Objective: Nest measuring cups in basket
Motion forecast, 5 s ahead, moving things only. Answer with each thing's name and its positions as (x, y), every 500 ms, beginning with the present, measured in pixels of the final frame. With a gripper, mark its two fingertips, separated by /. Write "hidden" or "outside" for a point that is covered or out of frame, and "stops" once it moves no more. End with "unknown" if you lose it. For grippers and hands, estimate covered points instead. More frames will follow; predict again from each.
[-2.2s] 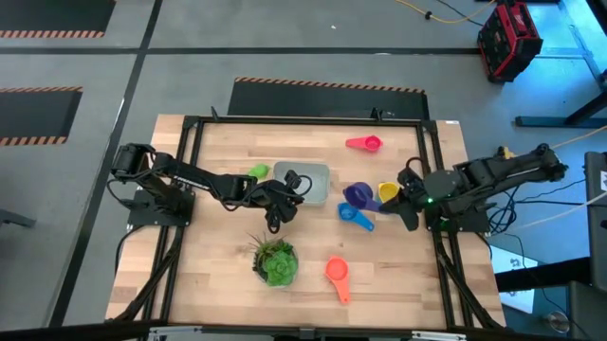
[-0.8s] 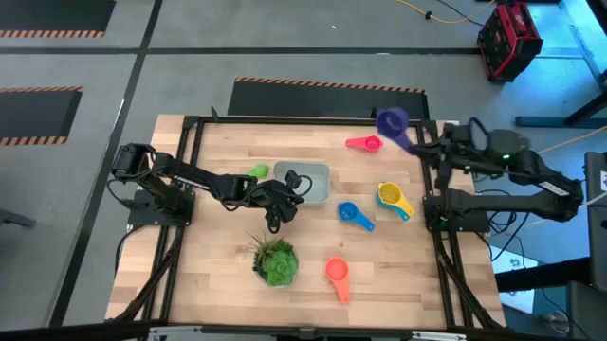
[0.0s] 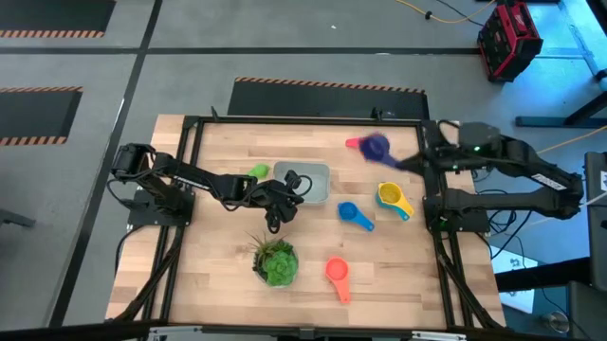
purple measuring cup: (378, 151) (380, 196) (390, 196) stops
robot's right gripper: (396, 166)/(396, 166) (394, 203)/(394, 202) (401, 203)/(401, 203) (400, 202)/(400, 202) (400, 203)/(400, 202) (400, 203)/(401, 203) (400, 204)/(402, 202) (385, 193)/(386, 191) (364, 188)/(365, 186) (353, 206)/(353, 203) (345, 230)/(344, 226)

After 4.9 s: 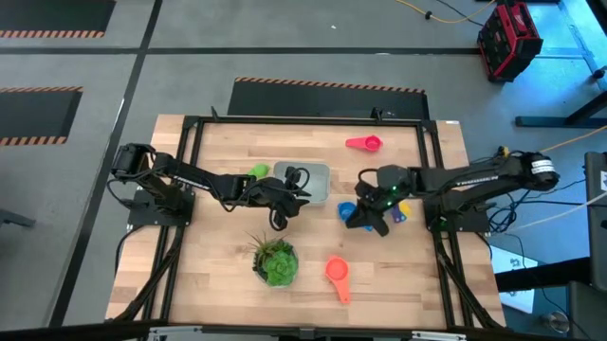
orange measuring cup: (339, 277) (339, 277) (339, 277) (339, 277) (339, 277) (339, 277) (339, 277) (339, 277) (340, 277) (348, 272) (360, 263)
robot's right gripper: (347, 227)/(346, 224) (340, 244)/(339, 240) (340, 256)/(339, 252) (336, 259)/(336, 254) (334, 254)/(333, 250) (335, 255)/(334, 243) (338, 259)/(338, 245) (338, 260)/(338, 247) (338, 260)/(338, 250) (338, 256)/(338, 255) (352, 249)/(352, 249)

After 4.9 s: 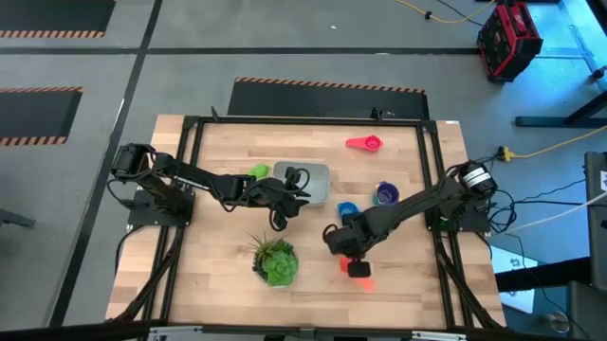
orange measuring cup: (356, 268) (378, 243) (389, 221) (392, 204) (394, 194) stops
robot's left gripper: (311, 196)/(309, 201) (311, 196)/(309, 201) (312, 195)/(310, 200) (310, 176)/(310, 181) (271, 172)/(271, 177) stops
robot's right gripper: (348, 253)/(348, 253) (368, 230)/(368, 229) (385, 195)/(385, 194) (389, 174)/(389, 174) (384, 181)/(384, 180) (385, 190)/(385, 189) (385, 186)/(384, 183) (387, 184)/(385, 178) (379, 174)/(378, 167) (348, 155)/(348, 148) (337, 180)/(337, 173)

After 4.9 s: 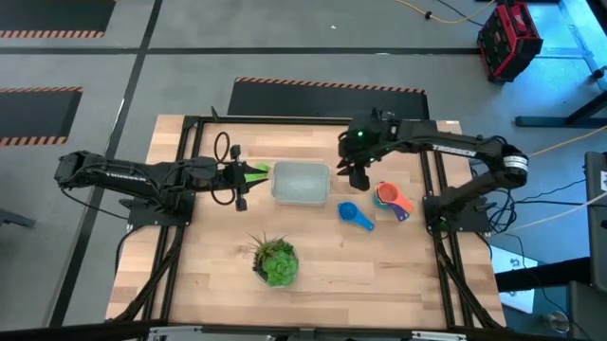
blue measuring cup: (354, 215) (354, 215) (354, 215) (354, 215) (354, 215) (355, 215) (363, 215) (380, 209) (397, 197) stops
robot's right gripper: (338, 175)/(338, 169) (342, 197)/(341, 191) (344, 202)/(343, 196) (345, 206)/(344, 200) (346, 206)/(345, 200) (346, 204)/(346, 203) (353, 202)/(353, 202) (371, 199)/(371, 198) (390, 184)/(390, 184) stops

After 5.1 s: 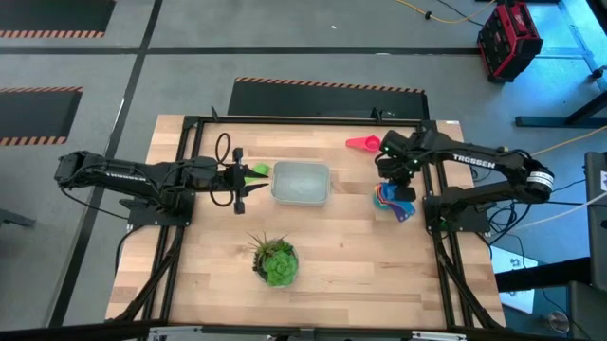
robot's right gripper: (390, 185)/(390, 184) (388, 186)/(388, 185) (388, 186)/(387, 183) (387, 186)/(387, 183) (388, 181)/(388, 178) (378, 165)/(378, 162) (375, 150)/(376, 147) (376, 150)/(377, 146) (379, 142)/(386, 130) (387, 127)/(398, 122) (382, 135)/(393, 131)

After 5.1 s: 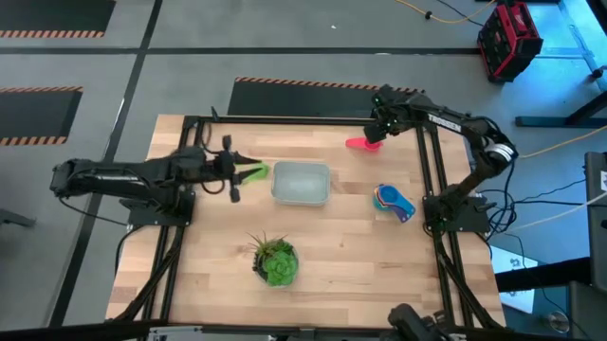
pink measuring cup: (365, 143) (365, 143) (365, 143) (364, 144) (365, 144) (367, 144) (368, 146) (365, 156) (365, 173) (375, 191) (385, 199)
robot's left gripper: (262, 163)/(263, 168) (245, 170)/(246, 175) stops
robot's right gripper: (381, 136)/(391, 132) (374, 140)/(384, 136) (373, 145)/(383, 141) (375, 145)/(381, 143) (378, 144)/(379, 143) (378, 144)/(379, 143) (380, 141)/(381, 140) (375, 145)/(375, 144) (369, 161)/(369, 161) (374, 176)/(373, 175) (397, 184)/(397, 183)

